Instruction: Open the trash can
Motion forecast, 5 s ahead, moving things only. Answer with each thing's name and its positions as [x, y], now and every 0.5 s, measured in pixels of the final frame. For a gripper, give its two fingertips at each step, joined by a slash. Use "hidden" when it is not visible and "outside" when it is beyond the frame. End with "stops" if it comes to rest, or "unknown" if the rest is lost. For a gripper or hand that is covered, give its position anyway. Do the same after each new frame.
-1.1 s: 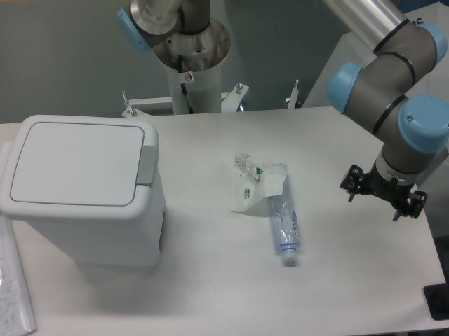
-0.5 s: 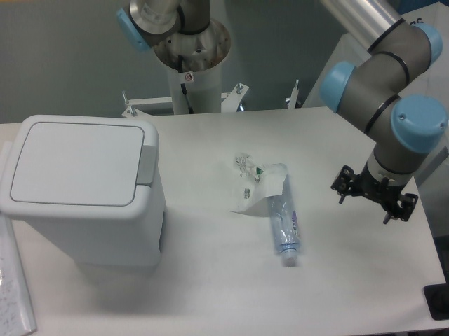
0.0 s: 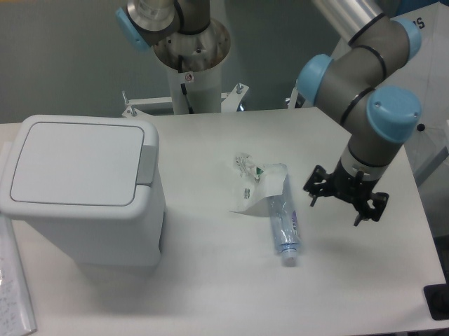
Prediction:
gripper: [359, 219]/[319, 200] [336, 227]/[292, 213] [305, 225]/[259, 210] [264, 208]/[214, 182] [228, 205]/[181, 177] [208, 192]/[161, 163] [199, 190]/[152, 162] [198, 187]/[154, 162] [205, 184]/[160, 161] [205, 188]/[160, 165] [204, 190]/[160, 168]

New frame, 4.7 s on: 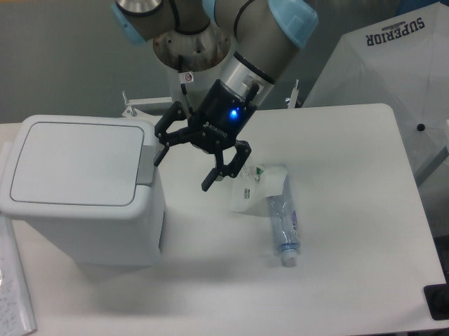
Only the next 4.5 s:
white trash can lid: [76, 164] [76, 164] [76, 164] [76, 163] [76, 162] [75, 161] [23, 138] [15, 134] stops
gripper: [204, 188]/[159, 166] [205, 191]/[161, 170] [205, 192]/[162, 171] [200, 192]/[157, 171] [196, 192]/[154, 172] [197, 193]/[155, 173] [197, 194]/[155, 173] [230, 188]/[185, 167] [313, 195]/[265, 177] [365, 212]/[317, 208]

